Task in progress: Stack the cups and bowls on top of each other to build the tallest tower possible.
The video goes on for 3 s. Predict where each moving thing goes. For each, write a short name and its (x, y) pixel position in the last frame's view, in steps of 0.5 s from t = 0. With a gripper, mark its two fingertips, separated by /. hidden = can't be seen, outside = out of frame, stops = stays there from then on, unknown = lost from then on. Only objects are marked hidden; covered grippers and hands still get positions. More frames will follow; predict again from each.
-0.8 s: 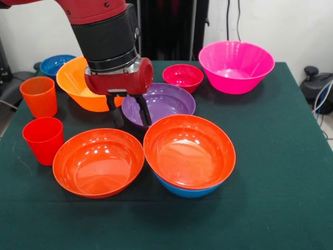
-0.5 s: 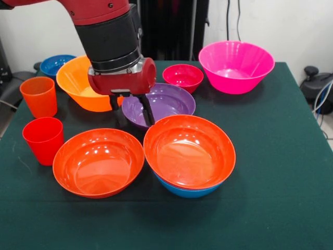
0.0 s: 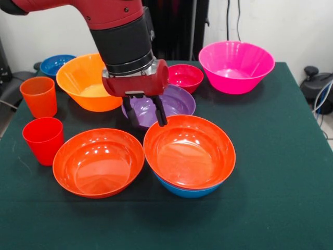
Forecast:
shallow orange bowl: (189, 152) (189, 152) (189, 152) (189, 152) (189, 152) (185, 149) (182, 147)
large blue bowl: (188, 162) (188, 162) (188, 162) (188, 162) (188, 162) (186, 160) (184, 157)
gripper: (161, 125)/(141, 125) (181, 131)/(167, 132) (194, 133)/(194, 133) (189, 133)/(189, 133) (157, 137)/(157, 137) (146, 140)/(146, 140) (144, 144)/(144, 144)

